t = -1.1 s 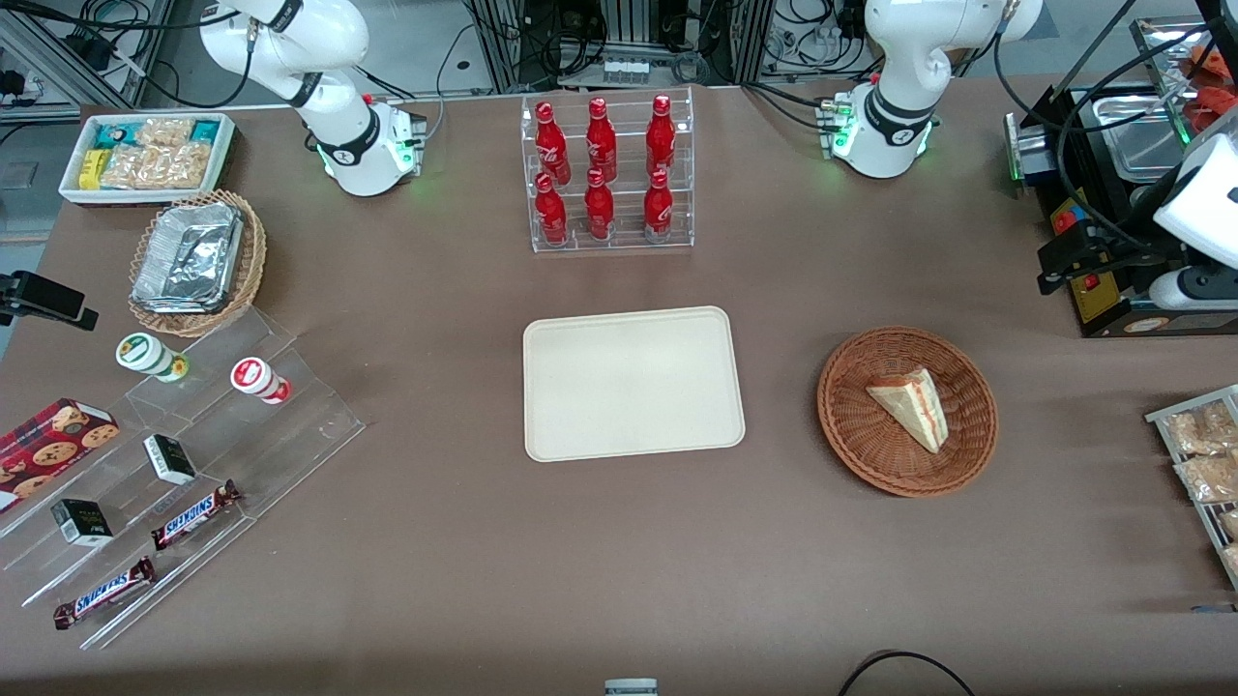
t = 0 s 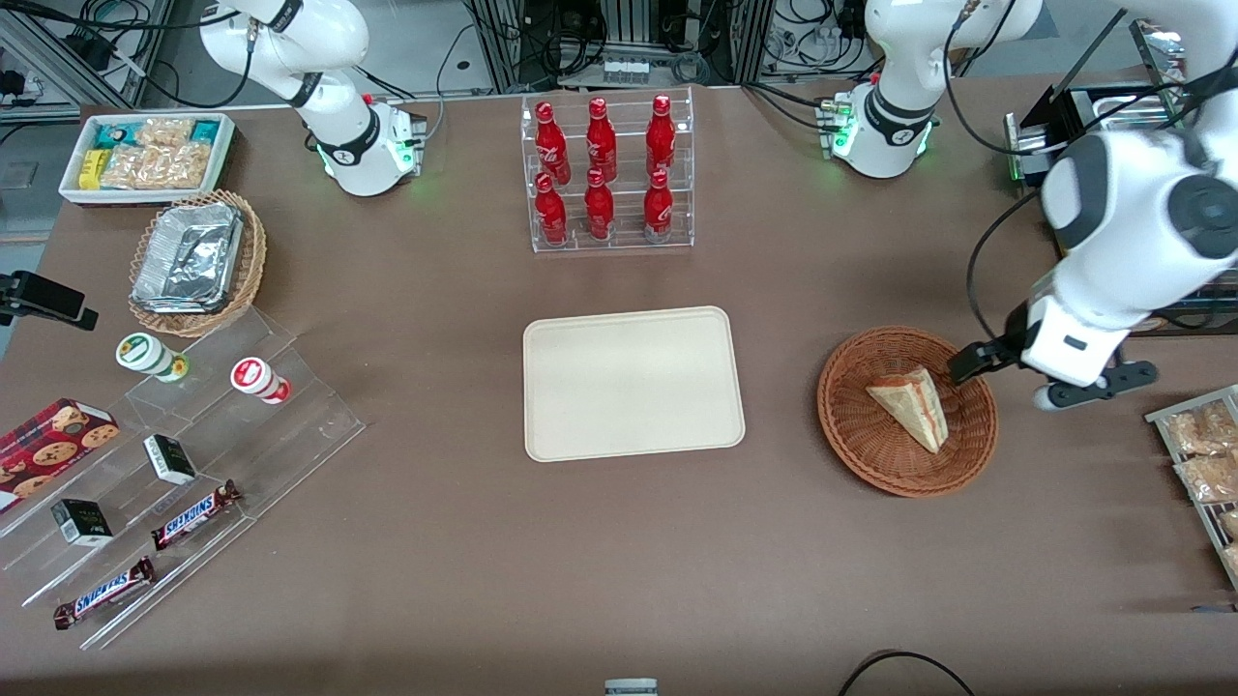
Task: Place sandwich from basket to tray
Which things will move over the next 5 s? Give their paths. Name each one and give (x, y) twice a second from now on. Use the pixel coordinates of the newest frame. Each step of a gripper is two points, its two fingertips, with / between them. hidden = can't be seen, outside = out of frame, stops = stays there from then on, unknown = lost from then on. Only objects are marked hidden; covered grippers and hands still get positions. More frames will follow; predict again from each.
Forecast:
wedge sandwich: (911, 408) (911, 410) (911, 413) (906, 397) (811, 377) (677, 373) (624, 378) stops
gripper: (957, 380)/(1015, 364) (908, 390)/(950, 363) (896, 405)/(928, 382) (920, 395)/(934, 386) (804, 352)/(816, 348) (660, 339)/(672, 338) (615, 355)/(625, 354) (607, 360)/(632, 358) (599, 336)/(658, 322) (765, 313)/(834, 288) (955, 271)/(1034, 259)

